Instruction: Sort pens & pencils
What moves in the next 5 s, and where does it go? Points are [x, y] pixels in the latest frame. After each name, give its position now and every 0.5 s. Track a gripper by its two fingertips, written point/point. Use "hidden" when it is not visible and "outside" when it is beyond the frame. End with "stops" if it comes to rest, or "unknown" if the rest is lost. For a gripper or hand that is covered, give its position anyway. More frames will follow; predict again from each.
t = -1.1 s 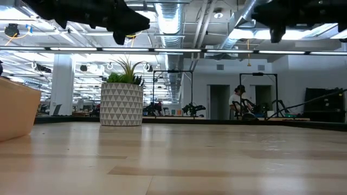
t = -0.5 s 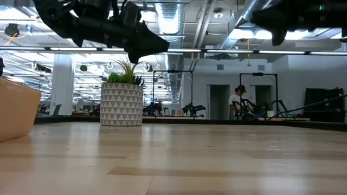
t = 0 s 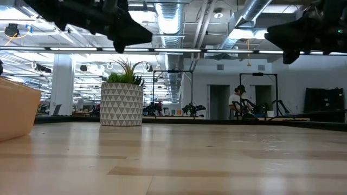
robot's left gripper: [152, 39]/[153, 36] [135, 46]/[135, 43] [123, 60]/[123, 57] [116, 55]/[115, 52] [109, 49]/[108, 45] [101, 73]/[100, 71] [96, 77]/[94, 75] [95, 80]/[93, 77] stops
robot's right gripper: [267, 30]/[264, 36] [268, 40]/[265, 45] [268, 51]/[265, 56] [268, 55]/[266, 60] [269, 55]/[266, 60] [269, 55]/[266, 60] [269, 55]/[266, 60] [269, 55]/[266, 60] stops

